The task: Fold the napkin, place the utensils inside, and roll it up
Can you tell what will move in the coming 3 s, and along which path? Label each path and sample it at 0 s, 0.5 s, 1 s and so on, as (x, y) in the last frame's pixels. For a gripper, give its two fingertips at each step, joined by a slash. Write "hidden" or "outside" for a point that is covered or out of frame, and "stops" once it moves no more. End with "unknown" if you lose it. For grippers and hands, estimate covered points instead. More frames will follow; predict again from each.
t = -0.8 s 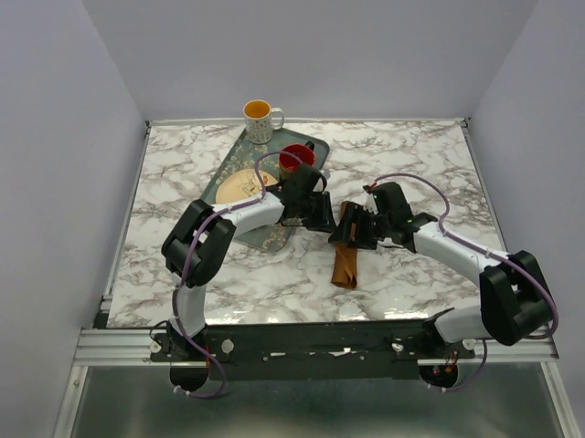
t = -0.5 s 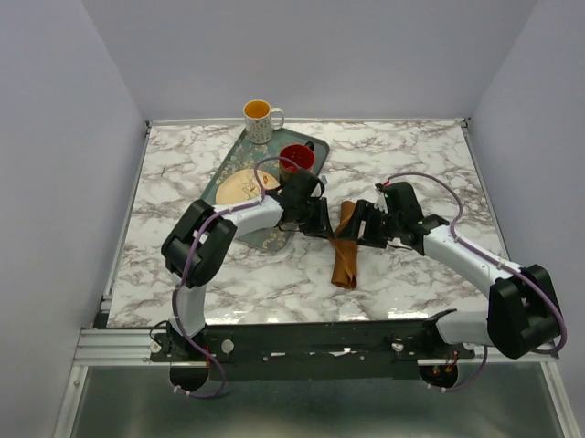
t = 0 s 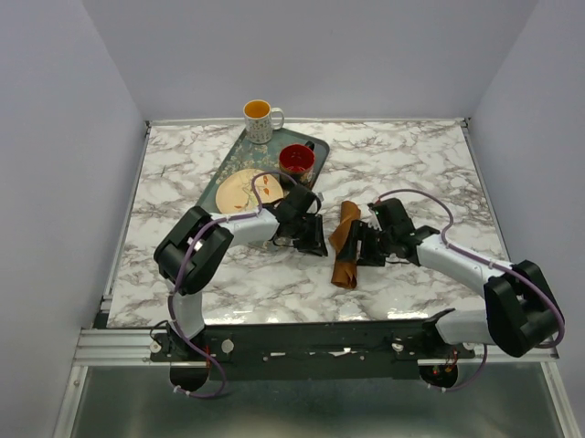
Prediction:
robot's left gripper: (323, 253)/(327, 253) (327, 256)/(331, 255) (319, 248)/(323, 248) (313, 241)/(317, 241) (314, 242)/(318, 241) (314, 242)/(318, 242) (304, 226)/(317, 225)
robot's right gripper: (338, 257)/(356, 262) (331, 249)/(348, 254) (342, 236)/(363, 242) (340, 242)/(361, 247) (329, 243)/(350, 246) (332, 237)/(353, 242) (351, 227)/(375, 230)

